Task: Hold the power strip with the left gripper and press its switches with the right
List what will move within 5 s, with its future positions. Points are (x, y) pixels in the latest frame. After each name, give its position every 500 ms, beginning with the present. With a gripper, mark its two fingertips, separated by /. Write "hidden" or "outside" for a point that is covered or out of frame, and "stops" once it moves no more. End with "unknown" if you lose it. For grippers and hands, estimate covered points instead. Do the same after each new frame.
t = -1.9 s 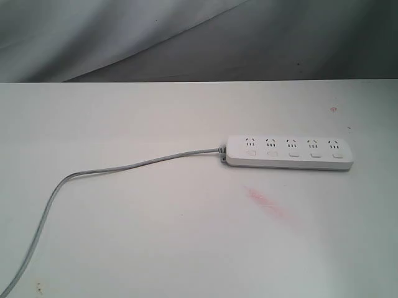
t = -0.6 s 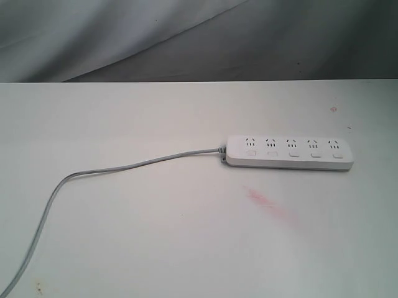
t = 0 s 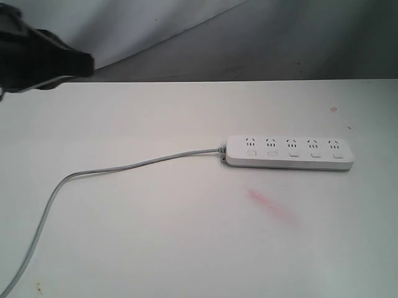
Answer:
robot's left gripper: (126, 73)/(126, 73) (221, 119)/(221, 119) (269, 134)/(269, 134) (276, 165)/(276, 165) stops
robot's right gripper: outside (361, 94)/(361, 94) (345, 128)/(345, 128) (346, 150)/(346, 150) (340, 155)/(340, 155) (339, 153)/(339, 153) (337, 155)/(337, 155) (336, 157)/(336, 157) (342, 147)/(342, 147) (341, 154)/(341, 154) (338, 152)/(338, 152)

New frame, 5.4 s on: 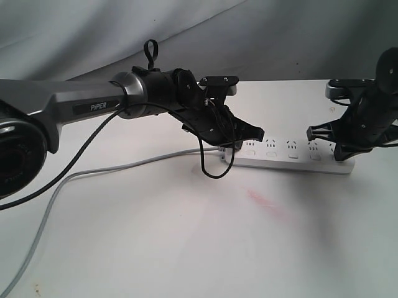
robot's right gripper: (337, 159)/(337, 159) (335, 161)/(335, 161) (322, 152)/(322, 152) (313, 154)/(313, 154) (314, 159)/(314, 159) (314, 162)/(314, 162) (314, 155)/(314, 155) (299, 152)/(299, 152) (293, 156)/(293, 156) (292, 156)/(292, 156) (292, 160)/(292, 160)

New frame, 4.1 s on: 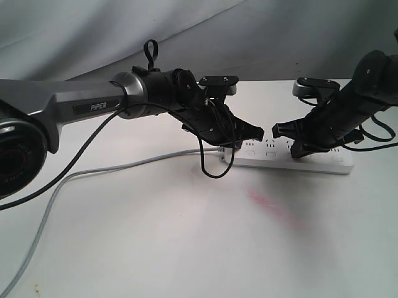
robot's left gripper: (275, 162)/(275, 162) (275, 162)/(275, 162) (275, 162)/(275, 162) (275, 163)/(275, 163) (275, 162)/(275, 162) (280, 147)/(280, 147) (263, 95)/(263, 95) (207, 77)/(207, 77) (94, 89)/(94, 89) outside outside
robot's right gripper: (292, 156)/(292, 156) (292, 157)/(292, 157) (293, 162)/(293, 162) (293, 164)/(293, 164) (289, 163)/(289, 163) (330, 105)/(330, 105) (381, 64)/(381, 64) outside outside stops

